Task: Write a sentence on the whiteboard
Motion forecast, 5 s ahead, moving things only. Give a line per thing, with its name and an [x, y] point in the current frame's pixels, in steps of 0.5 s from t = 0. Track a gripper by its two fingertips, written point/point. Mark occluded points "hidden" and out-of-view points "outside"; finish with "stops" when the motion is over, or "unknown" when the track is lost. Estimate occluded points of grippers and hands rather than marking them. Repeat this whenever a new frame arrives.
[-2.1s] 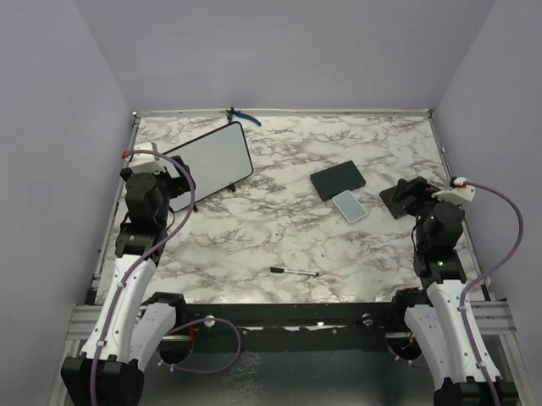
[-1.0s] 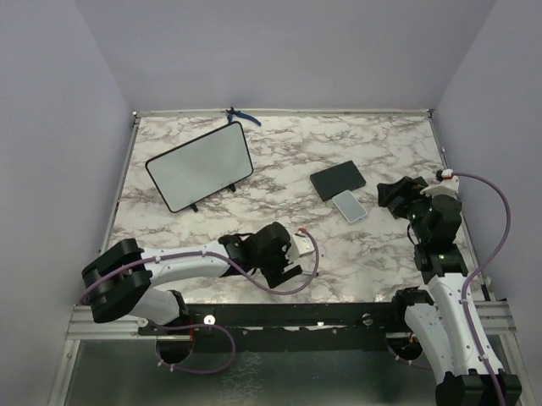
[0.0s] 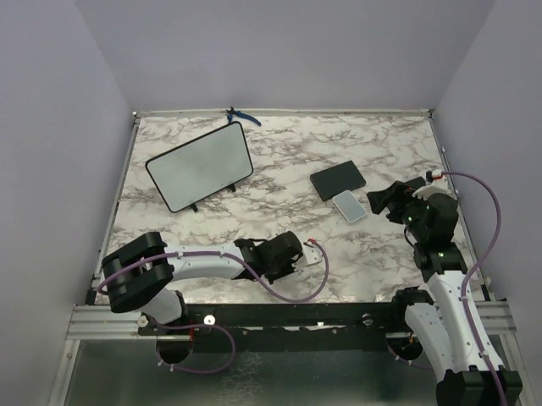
white marker pen: hidden [301, 250] [300, 246] hidden hidden hidden [306, 231] [304, 234] [303, 234] [303, 234] [307, 232]
robot's left gripper: [281, 270]/[282, 270] [284, 255]/[285, 256] [286, 253]/[287, 254] [289, 253]/[289, 254] [289, 254]/[289, 254] [279, 234]/[293, 257] [275, 209]/[288, 226] [282, 236]/[284, 244] [283, 242]/[283, 246] [283, 245]/[283, 246] [285, 240]/[285, 240]
robot's right gripper: [370, 193]/[392, 199] [341, 216]/[354, 219] [317, 234]/[322, 234] [303, 245]/[306, 244] [299, 247]/[300, 247] [301, 234]/[301, 234] [301, 228]/[301, 228] [301, 232]/[301, 231] [300, 232]/[300, 232] [300, 233]/[300, 232] [305, 229]/[305, 228]

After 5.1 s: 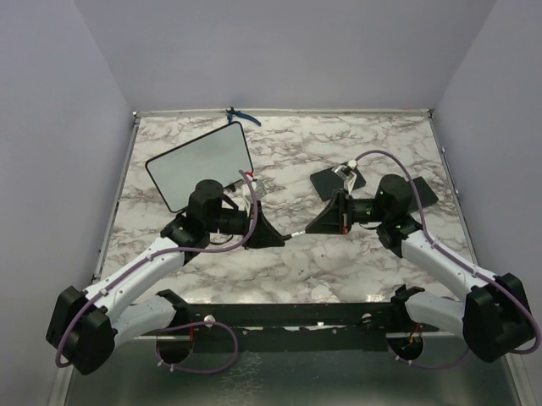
white marker pen: [308, 231] [316, 229] [342, 201] [357, 205] [357, 207] [356, 206] [357, 205] [345, 201] [312, 190] [303, 186] [302, 185]
black marker cap: [286, 237] [281, 242] [276, 244] hidden hidden [299, 275] stops
robot's left gripper: [284, 241]/[285, 241] [280, 246]/[280, 246] [275, 248]/[275, 248] [290, 260]/[290, 260] [293, 266]/[294, 266] [282, 258]/[301, 276] [264, 199]/[289, 212] [177, 152]/[207, 148] [133, 158]/[160, 142] [137, 164]/[160, 147] [143, 162]/[163, 146]
robot's right gripper: [307, 228]/[307, 228] [318, 226]/[318, 225] [343, 200]/[344, 199] [357, 204]/[358, 204] [356, 205]/[357, 204] [355, 204]/[357, 204] [356, 204]/[357, 203] [353, 197]/[354, 196] [301, 191]/[303, 191] [298, 179]/[299, 179] [300, 183]/[302, 182]

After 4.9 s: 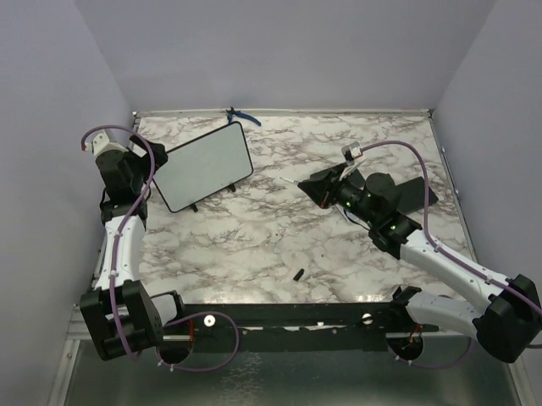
white marker pen: [302, 184] [301, 186] [298, 189] [297, 189] [299, 188] [309, 187] [319, 186] stops
robot's left gripper: [140, 162]/[161, 145] [149, 162]/[166, 148] [155, 156]/[171, 146] [146, 161]/[170, 149] [135, 170]/[162, 157] [189, 185]/[215, 177] [194, 208]/[210, 201] [192, 213]/[204, 207] [191, 210]/[199, 205] [194, 208]/[196, 207] [196, 208]/[198, 207]
robot's right gripper: [300, 183]/[302, 182] [298, 184]/[299, 184] [294, 187]/[296, 187] [293, 189]/[294, 188] [295, 187]/[296, 186] [309, 184]/[311, 184] [319, 183]/[321, 183] stops

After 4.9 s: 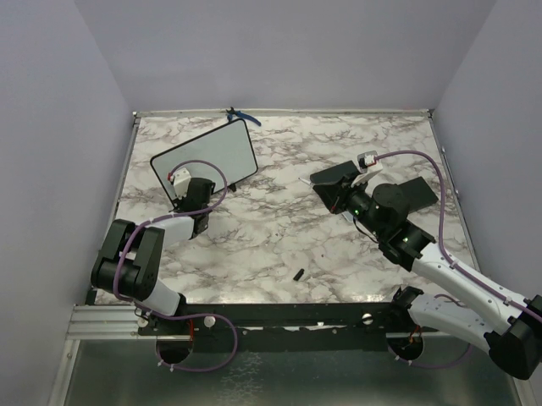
white marker pen: [319, 187] [319, 187] [320, 187] [321, 186] [319, 188] [309, 189] [270, 184] [250, 174] stops
small black-framed whiteboard: [205, 164] [227, 170] [249, 175] [273, 180] stops
robot's left gripper: [195, 208]/[197, 207] [203, 211]/[205, 210] [232, 215]/[235, 215] [247, 218]/[251, 217] [242, 220]/[260, 218] [210, 175]/[230, 173] [203, 150]/[221, 147] [210, 154]/[224, 152] [216, 155]/[226, 154] stops
robot's right gripper: [316, 185]/[318, 185] [316, 185]/[318, 185] [317, 185]/[318, 184] [319, 184]/[320, 184] [320, 185]/[321, 185] [305, 190]/[307, 189] [264, 178]/[265, 177] [244, 170]/[246, 169] stops

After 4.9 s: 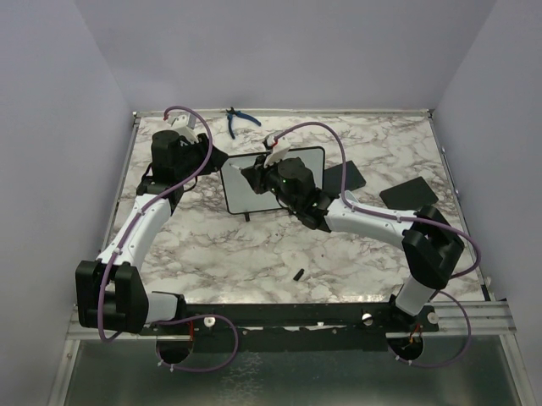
white marker pen: [248, 173] [251, 181] [252, 187] [254, 177] [253, 176] [249, 177] [249, 177] [251, 183] [253, 183] [253, 188] [259, 184]
robot's right gripper: [244, 170]/[245, 169] [245, 177]/[247, 177] [245, 183]/[247, 183] [250, 174]/[251, 173] [247, 173]/[249, 172] [244, 172]/[246, 171] [244, 172]/[246, 171] [247, 178]/[249, 177] [250, 179]/[252, 178] [250, 184]/[252, 183] [256, 182]/[258, 181]

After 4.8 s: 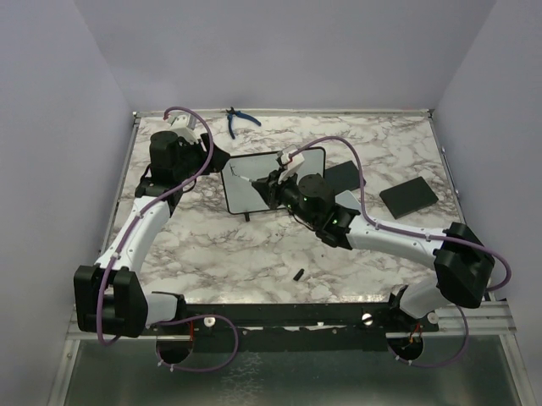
robot's right gripper: [254, 182]/[256, 181] [258, 178]/[260, 177] [254, 179]/[256, 178] [252, 176]/[253, 175] [251, 176]/[253, 175] [252, 176]/[254, 175] [253, 173]/[254, 172] [251, 172]/[252, 170] [251, 172]/[252, 171] [250, 174]/[252, 173] [255, 174]/[256, 173]

